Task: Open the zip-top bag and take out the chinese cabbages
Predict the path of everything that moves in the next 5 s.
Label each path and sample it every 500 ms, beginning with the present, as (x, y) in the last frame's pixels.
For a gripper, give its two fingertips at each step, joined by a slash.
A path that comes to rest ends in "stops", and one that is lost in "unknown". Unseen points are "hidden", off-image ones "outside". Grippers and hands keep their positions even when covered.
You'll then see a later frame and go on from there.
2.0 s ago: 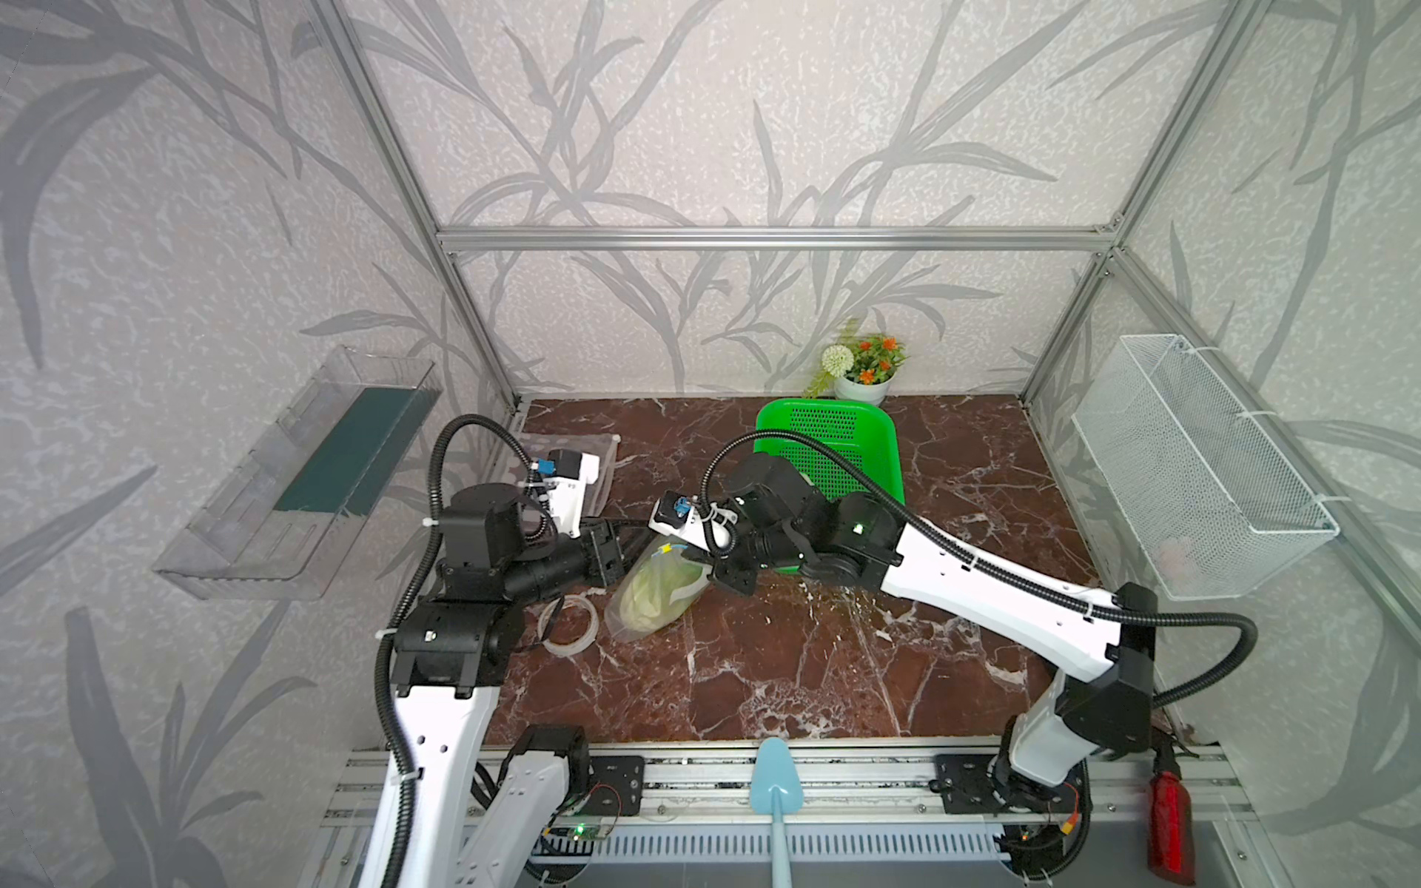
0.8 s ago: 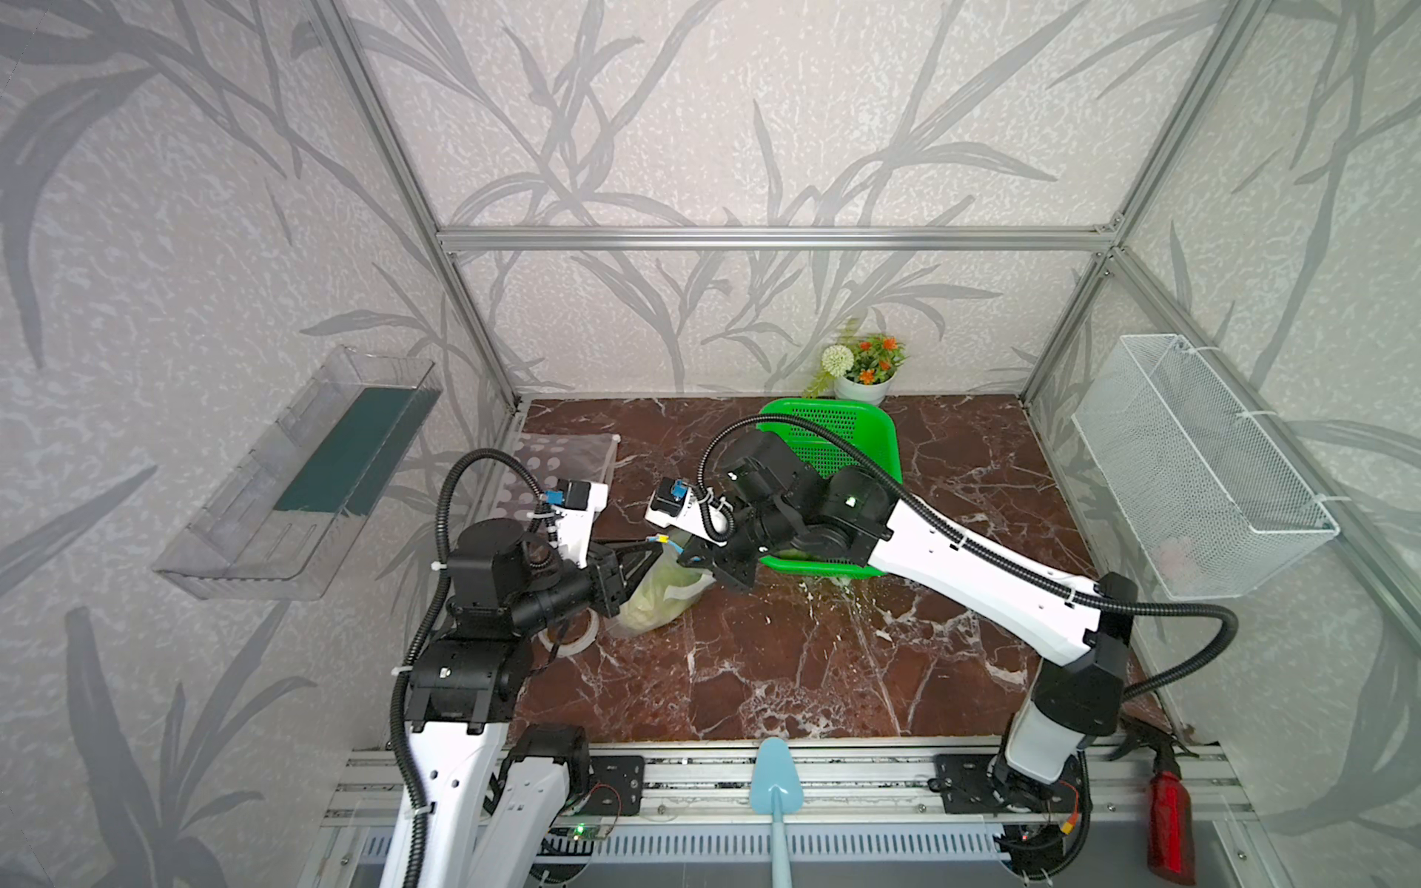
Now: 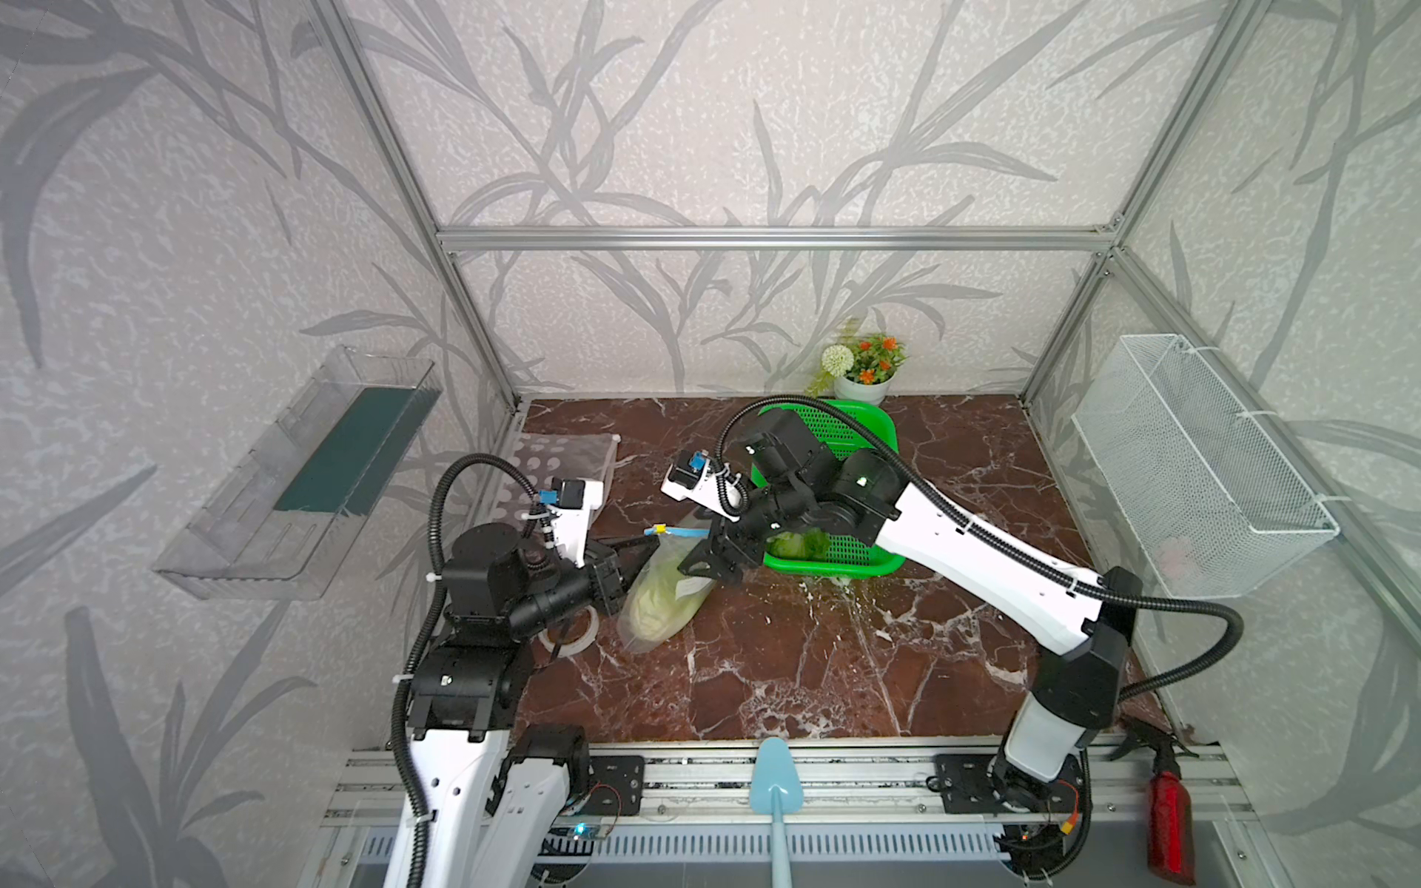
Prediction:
robot's right gripper: (681, 569)/(697, 517) (683, 526)/(685, 494) (678, 542)/(675, 514) (669, 541)/(667, 529) stops

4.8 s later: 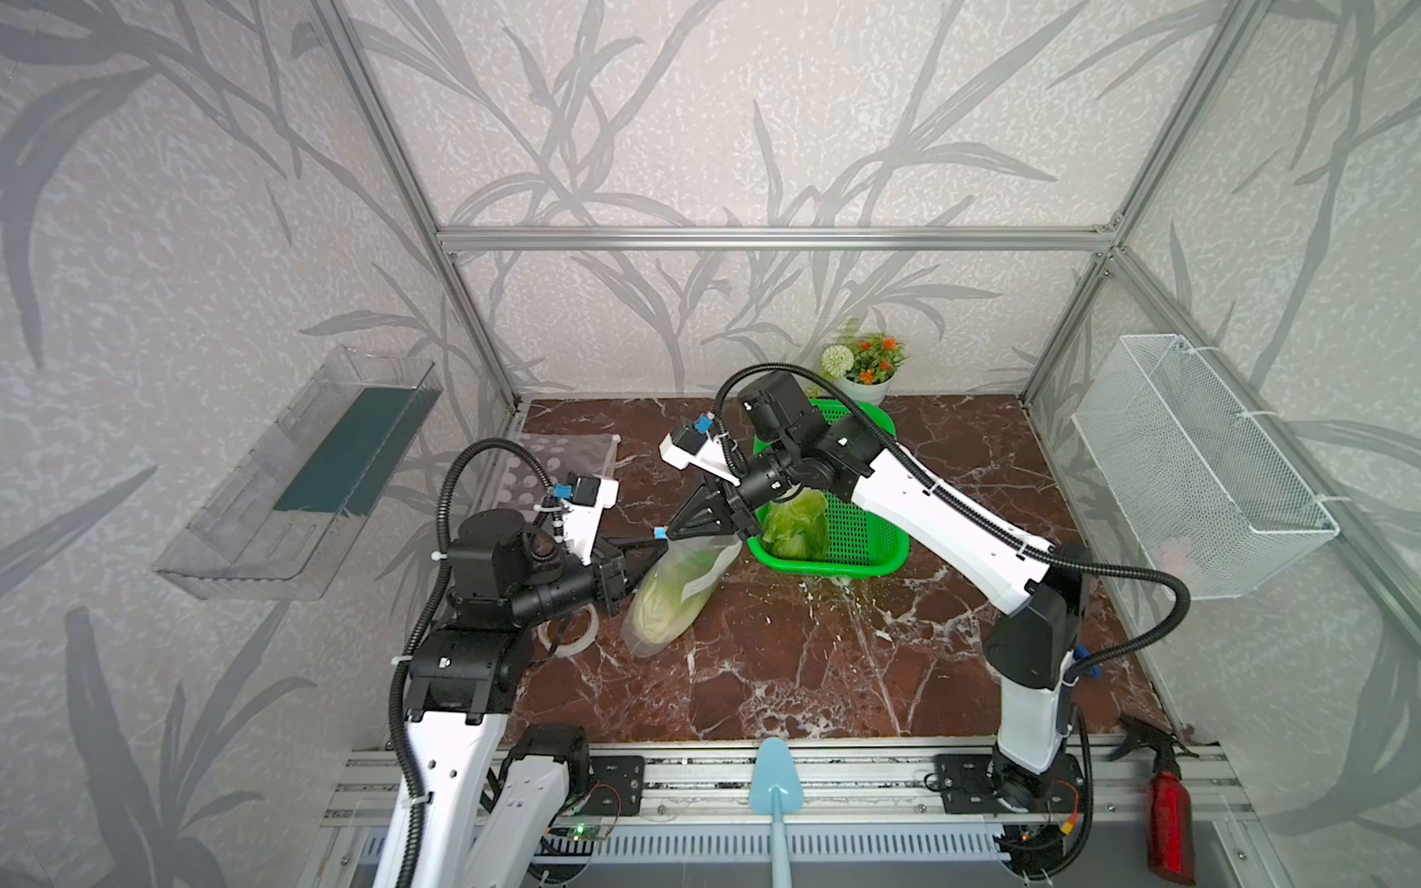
robot's right gripper: (670, 534)/(669, 530) (677, 540)/(677, 536) (677, 536)/(676, 532) (677, 535)/(676, 530) (677, 534)/(676, 530) (681, 534)/(680, 530) (685, 534)/(684, 530) (684, 530)/(684, 526) (683, 527)/(683, 523) (680, 518)/(674, 492) (698, 537)/(693, 515)

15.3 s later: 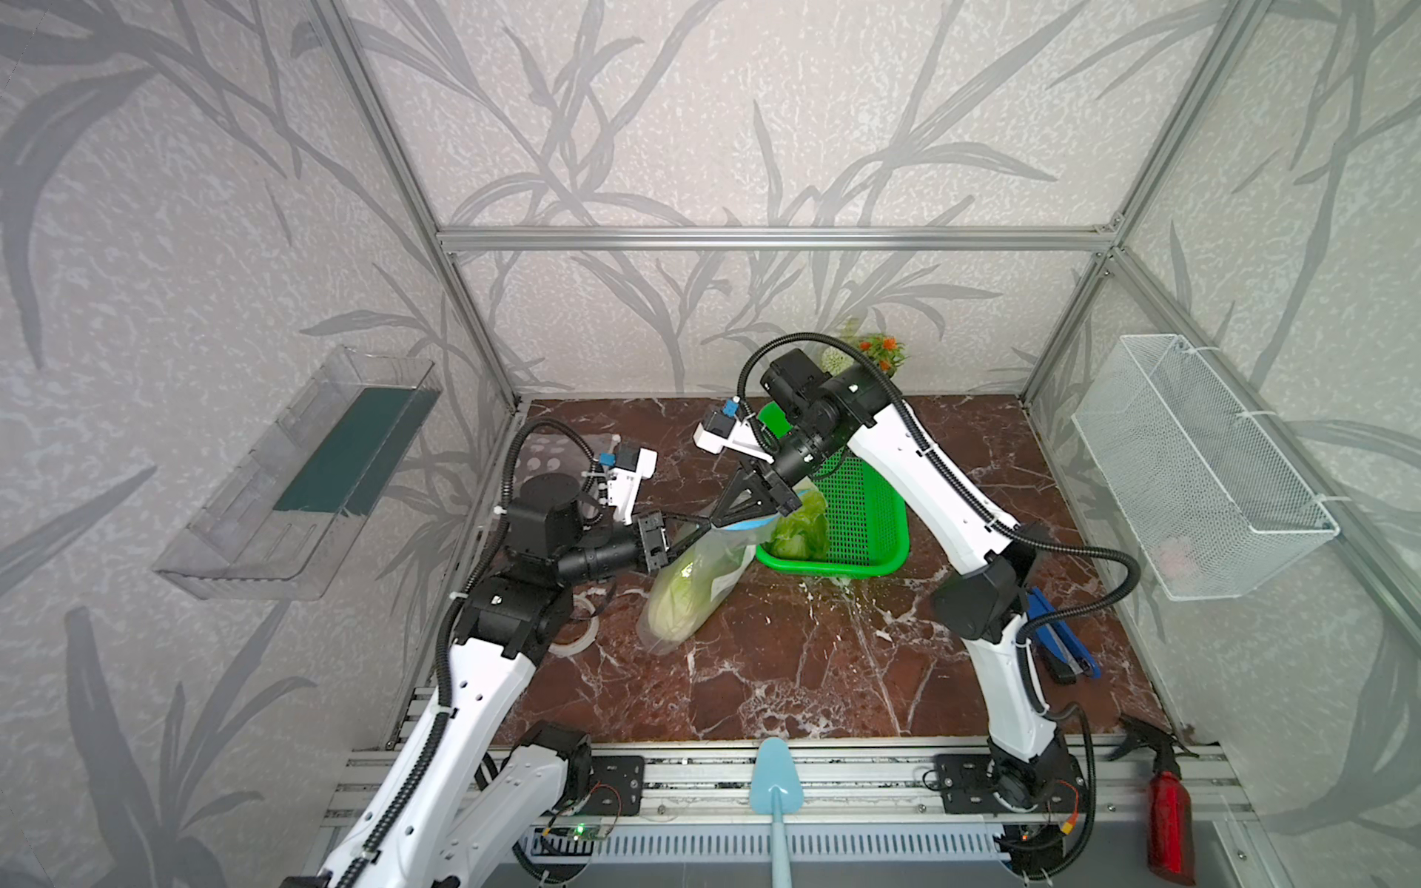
robot's left gripper: (706, 521)/(706, 521) (699, 524)/(699, 524) (674, 517)/(674, 517) (657, 506)/(663, 505) (701, 521)/(715, 520) (701, 512)/(701, 512) (682, 516)/(682, 516) (656, 514)/(656, 514) (652, 510)/(652, 510) stops
robot's right gripper: (715, 524)/(714, 521) (718, 527)/(717, 524) (729, 528)/(728, 525) (743, 519)/(742, 516) (737, 513)/(736, 509) (733, 517)/(732, 513) (735, 520)/(735, 517) (769, 518)/(768, 515) (799, 511)/(799, 508) (816, 509)/(816, 506) (828, 519)/(834, 489)

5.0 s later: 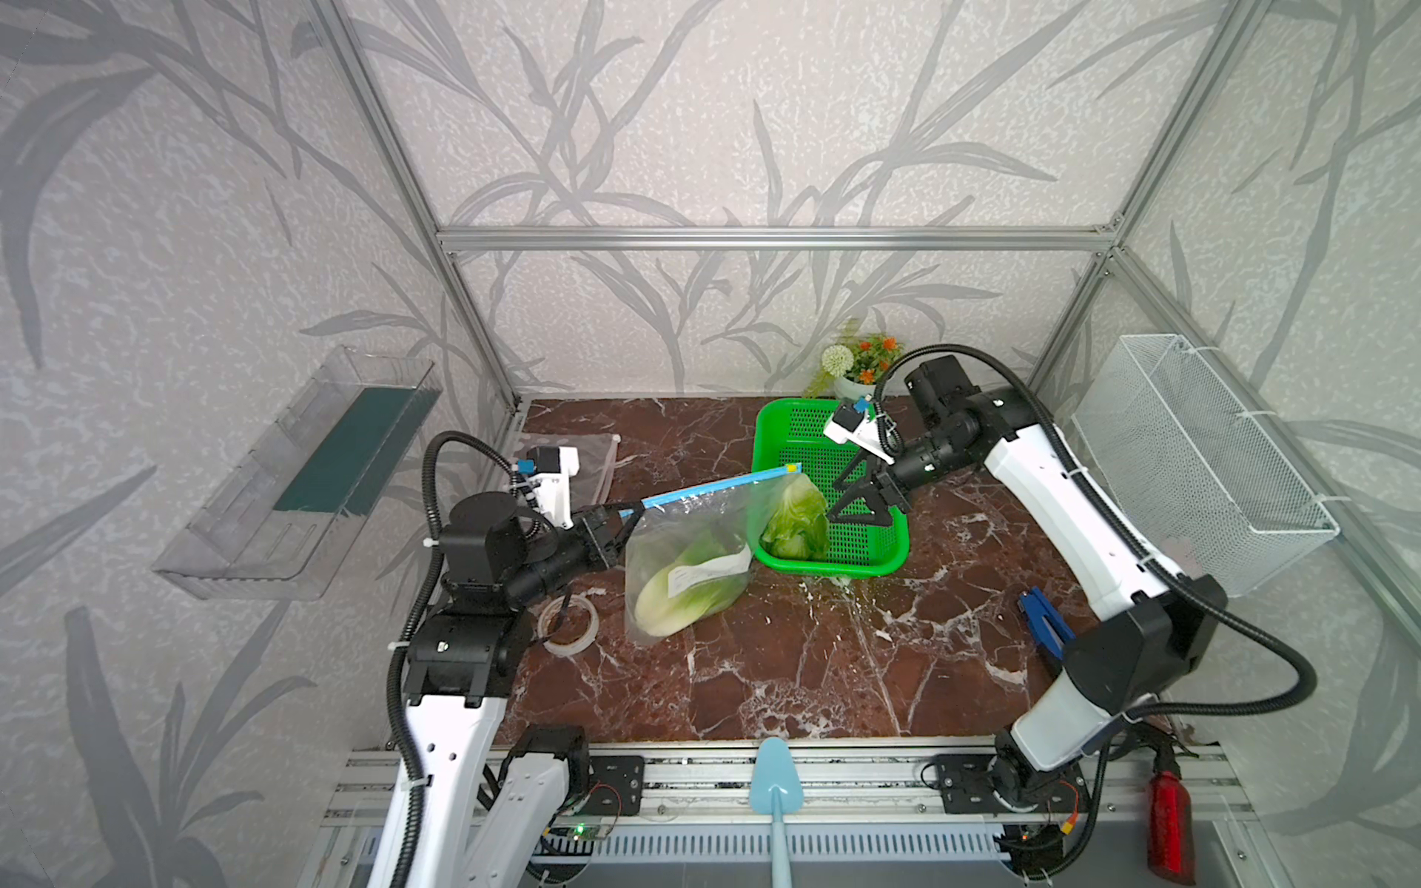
clear zip-top bag with chinese cabbage: (704, 548) (675, 595) (699, 626) (696, 626) (693, 626) (693, 626) (698, 624) (705, 617) (714, 611) stops
robot's left gripper: (642, 505)/(642, 505) (673, 525)/(673, 525) (741, 559)/(741, 559) (729, 552)/(729, 552) (723, 549)/(723, 549) (679, 537)/(710, 541) (662, 546)/(698, 555) (701, 582)/(743, 591) (730, 595)/(736, 595) (715, 585)/(722, 585) (705, 584)/(705, 584)
robot's right gripper: (828, 519)/(834, 489) (802, 576)/(817, 544) (787, 560)/(812, 553) (745, 601)/(769, 595) (725, 573)/(730, 570) (728, 571)/(730, 570) (745, 576)/(746, 575) (740, 576)/(740, 575) (732, 572)/(733, 570) (736, 568)/(736, 567) (748, 567)/(749, 566)

